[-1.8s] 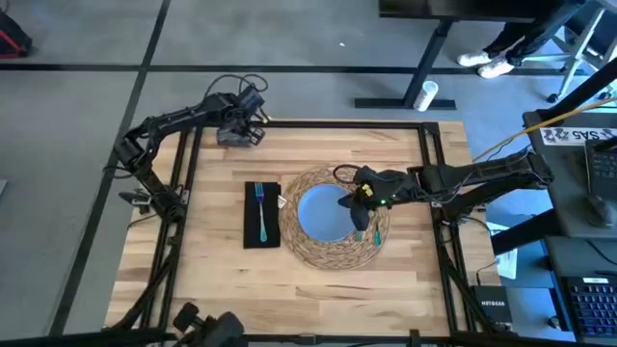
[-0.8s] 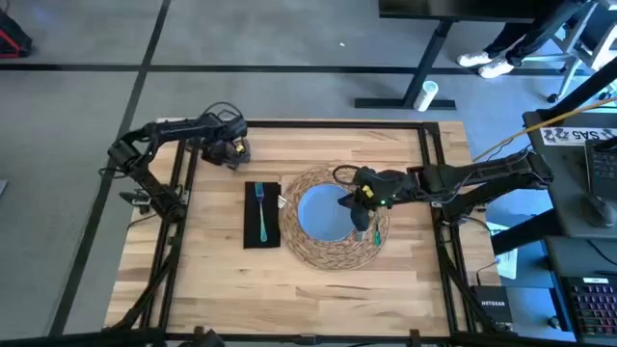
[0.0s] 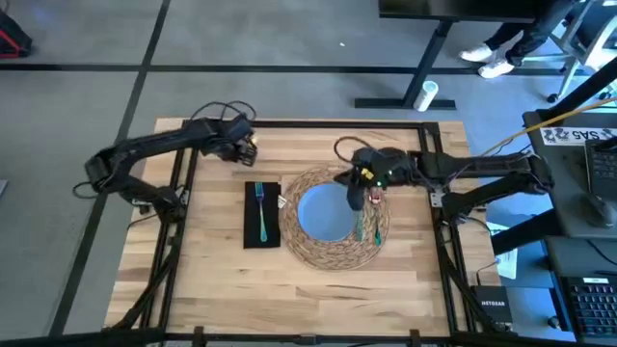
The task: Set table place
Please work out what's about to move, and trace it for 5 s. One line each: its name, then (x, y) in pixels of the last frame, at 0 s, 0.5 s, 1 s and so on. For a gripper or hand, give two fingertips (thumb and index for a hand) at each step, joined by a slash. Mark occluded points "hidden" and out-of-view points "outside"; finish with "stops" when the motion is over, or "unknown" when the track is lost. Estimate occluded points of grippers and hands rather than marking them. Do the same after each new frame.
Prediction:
translucent gray cup: (240, 150) (240, 153) (240, 156) (239, 156) (246, 151) (250, 149) stops
left gripper: (244, 165)/(254, 162) (232, 169)/(239, 164) (229, 174)/(234, 166) (228, 171)/(234, 164) (236, 165)/(241, 158) (241, 168)/(246, 161) (244, 172)/(248, 165) (243, 174)/(247, 167) (244, 173)/(247, 166) (244, 171)/(248, 164) (241, 166)/(243, 158)
right gripper: (334, 178)/(356, 210) (301, 173)/(326, 194) (269, 168)/(291, 187) (268, 158)/(287, 177) (267, 158)/(284, 176) (265, 156)/(282, 172) (264, 151)/(280, 164) (266, 140)/(281, 150) (266, 136)/(280, 145) (264, 135)/(275, 138) (264, 133)/(268, 140)

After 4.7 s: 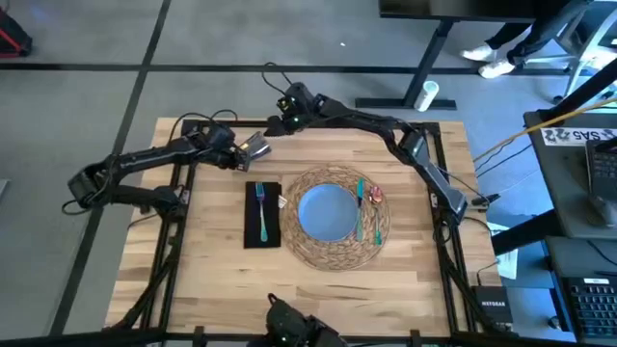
translucent gray cup: (254, 148) (252, 148) (256, 148) (260, 148) (262, 149) (266, 152) (272, 158) (274, 163) stops
left gripper: (244, 171)/(248, 164) (240, 163)/(240, 153) (246, 157)/(247, 145) (251, 154)/(254, 143) (256, 150)/(259, 141) (260, 151)/(264, 144) (266, 155)/(270, 147) (268, 159)/(272, 151) (268, 162)/(273, 154) (268, 162)/(273, 154) (257, 160)/(263, 151)
right gripper: (264, 134)/(273, 134) (263, 132)/(266, 144) (264, 132)/(266, 146) (272, 131)/(273, 145) (282, 129)/(283, 144) (284, 131)/(285, 147) (285, 135)/(284, 150) (281, 146)/(284, 160) (280, 147)/(283, 160) stops

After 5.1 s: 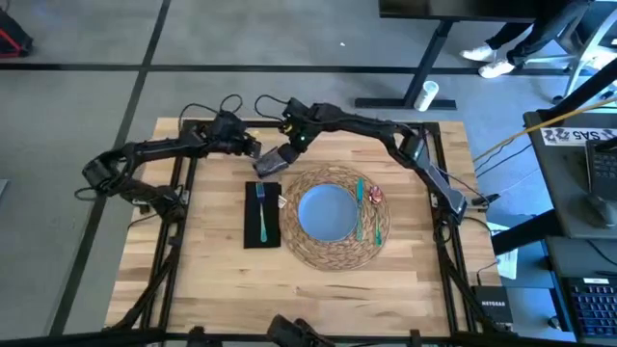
translucent gray cup: (271, 163) (280, 150) (310, 147) (309, 142) stops
left gripper: (255, 159)/(260, 150) (239, 152)/(244, 147) (235, 156)/(240, 152) (233, 162)/(239, 158) (233, 165)/(239, 162) stops
right gripper: (278, 150)/(286, 162) (280, 141)/(290, 152) (296, 144)/(307, 150) (301, 134)/(311, 142) (307, 125)/(319, 132) (312, 118)/(330, 120) (306, 122)/(322, 122) (310, 125)/(325, 125) (311, 127)/(326, 125) (306, 126)/(322, 124) (306, 131)/(321, 129)

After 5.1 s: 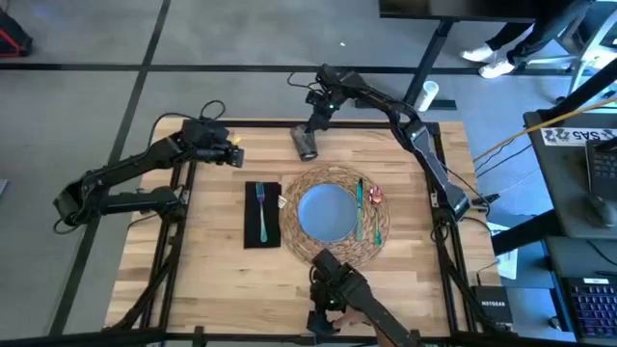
translucent gray cup: (305, 143) (299, 143) (305, 128) (325, 127) (343, 132) (338, 139) (337, 141) (344, 141) (353, 148) (361, 154) (365, 154)
right gripper: (306, 132)/(321, 130) (312, 136)/(331, 134) (316, 130)/(333, 131) (328, 120)/(339, 124) (334, 122)/(346, 128) (326, 133)/(341, 140) (323, 140)/(338, 146) (331, 146)/(345, 151) (341, 154)/(355, 158) (350, 157)/(363, 163) (355, 156)/(368, 162)
human hand: (334, 324)/(347, 311) (343, 321)/(354, 312) (347, 324)/(359, 316) (360, 337)/(369, 327) (375, 343)/(388, 332) (369, 343)/(386, 329) (362, 340)/(378, 324) (369, 342)/(384, 328) outside outside outside

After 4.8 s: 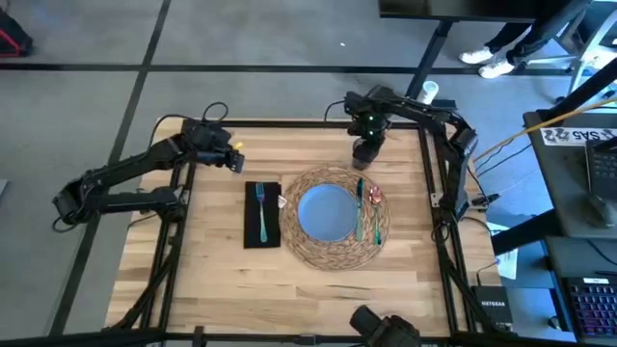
translucent gray cup: (363, 154) (367, 154) (368, 154) (372, 161) (374, 163) (374, 162) (374, 161) (376, 162) stops
right gripper: (354, 156)/(366, 162) (358, 156)/(370, 161) (350, 151)/(366, 159) (357, 160)/(370, 168) (359, 159)/(372, 168) (358, 156)/(372, 165) (358, 154)/(371, 164) (360, 162)/(373, 172) (361, 164)/(376, 176) stops

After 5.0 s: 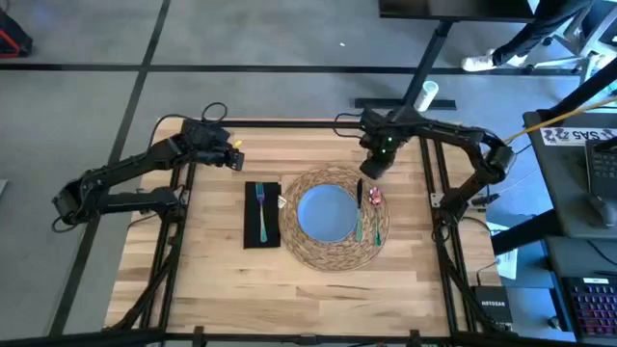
left gripper: (235, 171)/(241, 169) (235, 171)/(241, 169) (235, 171)/(241, 169) (237, 179)/(249, 165) (238, 187)/(258, 162) (235, 198)/(261, 164) (215, 219)/(247, 187) (209, 228)/(243, 198) stops
right gripper: (361, 169)/(375, 179) (359, 173)/(373, 183) (365, 164)/(377, 175) (368, 167)/(383, 185) (370, 169)/(390, 195) (374, 174)/(398, 205) (381, 185)/(412, 216) (376, 191)/(405, 222) (376, 188)/(404, 223) stops

